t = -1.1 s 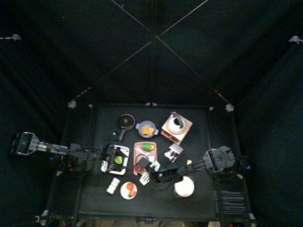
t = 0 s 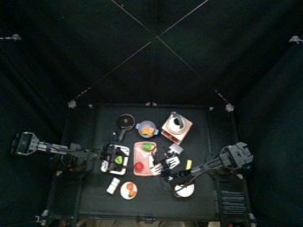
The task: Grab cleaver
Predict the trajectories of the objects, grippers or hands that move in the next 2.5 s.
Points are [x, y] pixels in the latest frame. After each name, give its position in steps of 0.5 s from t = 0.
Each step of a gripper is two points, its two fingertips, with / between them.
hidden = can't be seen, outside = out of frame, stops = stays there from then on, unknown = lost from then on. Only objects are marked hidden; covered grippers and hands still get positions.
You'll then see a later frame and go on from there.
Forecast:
right gripper: [154, 159]/[169, 153] [156, 157]/[170, 152] [158, 154]/[172, 151] [160, 155]/[173, 152] [162, 157]/[172, 152] [162, 159]/[170, 153]

